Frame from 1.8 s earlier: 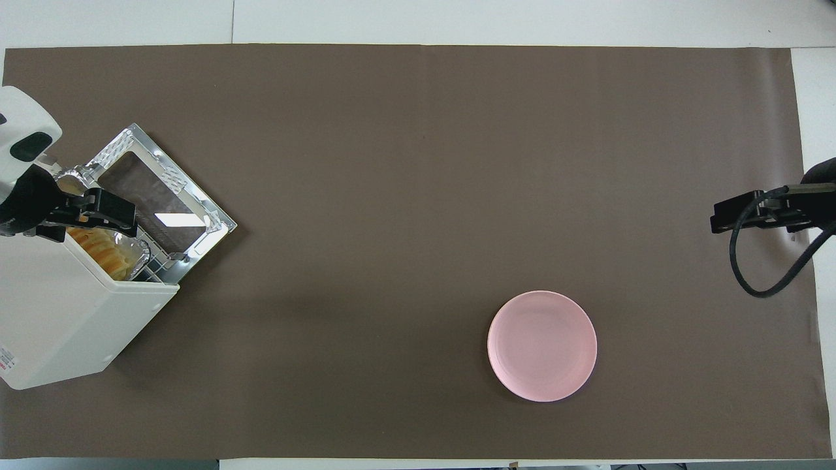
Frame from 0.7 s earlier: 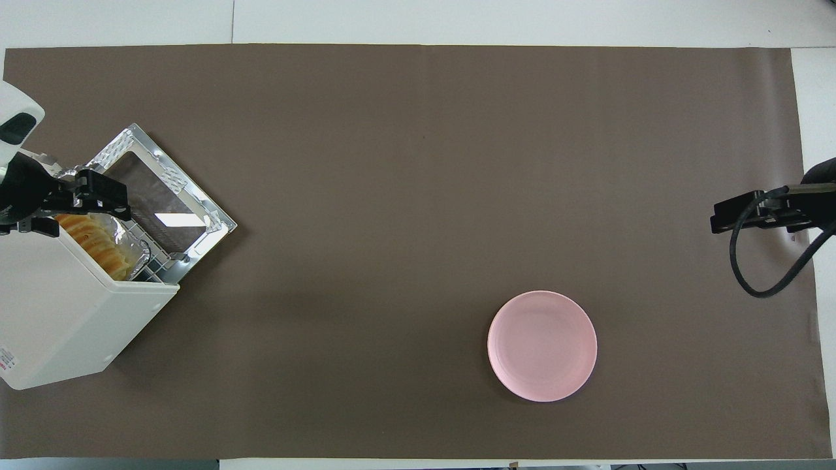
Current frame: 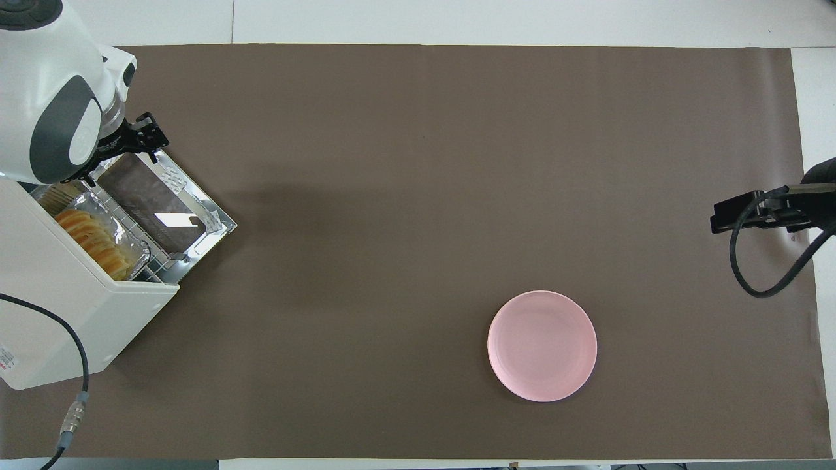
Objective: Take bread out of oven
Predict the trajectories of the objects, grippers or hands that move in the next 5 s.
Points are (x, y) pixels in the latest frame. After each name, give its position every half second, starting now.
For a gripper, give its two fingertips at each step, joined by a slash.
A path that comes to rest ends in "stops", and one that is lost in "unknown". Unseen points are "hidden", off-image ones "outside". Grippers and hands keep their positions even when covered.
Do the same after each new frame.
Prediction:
foil tray: (90, 236) (90, 236) (90, 236) (109, 230) (172, 184) (302, 199) (343, 226) (374, 247) stops
golden ridged bread roll: (93, 244) (93, 244) (93, 244) (108, 237) (175, 186) (302, 203) (342, 231) (372, 252) stops
robot's left gripper: (146, 158)/(88, 180) (150, 181)/(99, 207) (155, 191)/(107, 217) (144, 206)/(132, 213) (200, 158)/(200, 158) (338, 182)/(338, 182) (408, 235)/(407, 235) (417, 244)/(401, 244) (325, 189)/(268, 198) (157, 216)/(86, 231) (156, 244)/(82, 258)
robot's right gripper: (788, 223)/(716, 224) (788, 223)/(716, 224) (788, 223)/(716, 224) (788, 223)/(716, 224) (788, 223)/(716, 224) (788, 223)/(716, 224) (788, 223)/(716, 224) (788, 223)/(716, 224) (794, 223)/(722, 224) (725, 217)/(659, 222) (556, 202)/(504, 197)

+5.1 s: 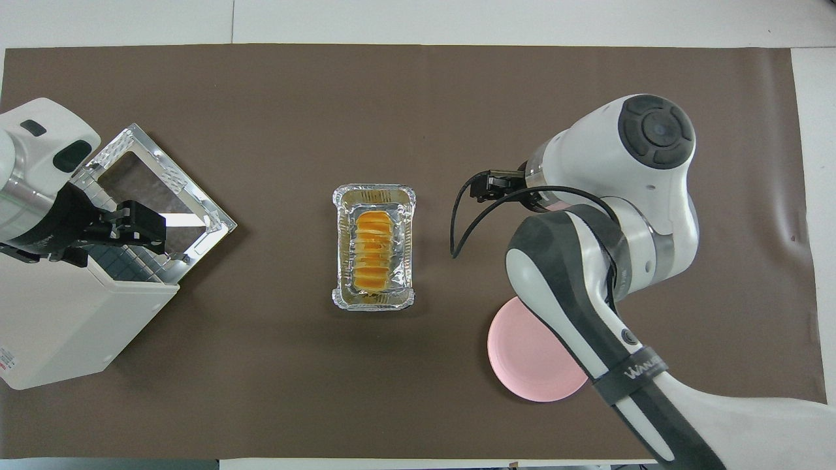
foil tray: (374, 247) (374, 247) (374, 247) (374, 247) (374, 239) (473, 185) (564, 193) (557, 216) (553, 225) stops
golden ridged bread roll: (372, 252) (372, 252) (372, 252) (372, 252) (372, 243) (466, 189) (552, 200) (546, 220) (541, 230) stops
robot's left gripper: (154, 244)/(82, 257) (134, 242)/(63, 255) (127, 241)/(56, 255) (121, 242)/(49, 256) (123, 233)/(51, 247) (129, 230)/(58, 244) (136, 230)/(66, 243) (131, 230)/(61, 244) stops
robot's right gripper: (530, 203)/(479, 197) (456, 219)/(408, 207) (431, 235)/(386, 220) (432, 252)/(394, 240) (410, 244)/(408, 243) (506, 188)/(505, 188) (601, 192)/(600, 192) (582, 218)/(581, 218) (585, 222)/(581, 222) (607, 210)/(570, 206) (582, 212)/(539, 202)

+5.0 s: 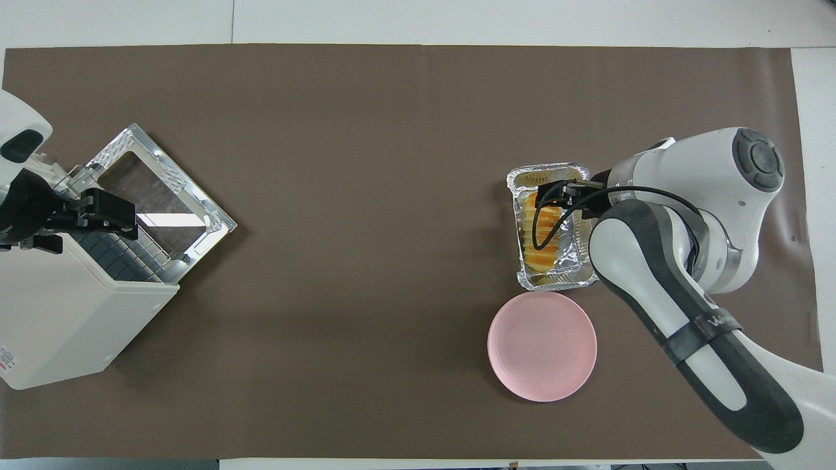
golden ridged bread roll: (541, 231) (541, 231) (540, 233) (547, 222) (575, 243) (565, 337) (552, 358) (543, 355) stops
robot's right gripper: (582, 212)/(539, 203) (568, 218)/(529, 208) (551, 229)/(528, 223) (549, 217)/(544, 216) (583, 229)/(579, 229) (571, 333)/(567, 332) (557, 353)/(554, 352) (545, 345)/(542, 345) (555, 340)/(528, 338) (601, 303)/(550, 295) (693, 277)/(631, 273)

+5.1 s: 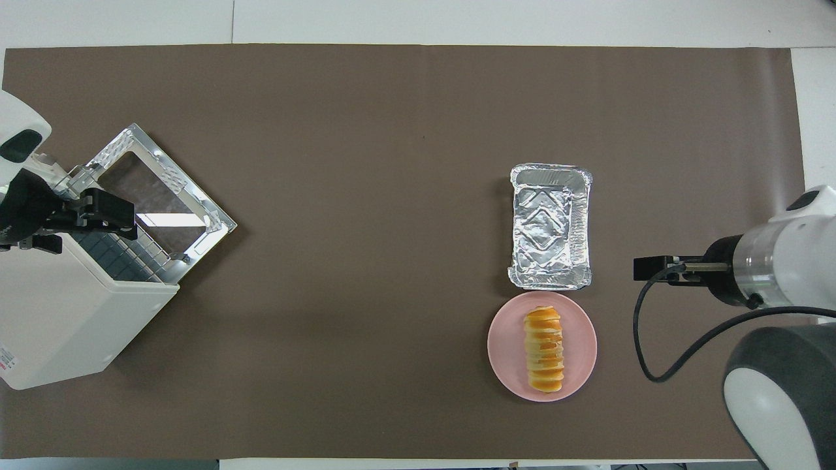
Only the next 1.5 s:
robot's right gripper: (703, 275)/(640, 271) (772, 230)/(699, 228) (786, 208)/(711, 206) (781, 211)/(707, 210)

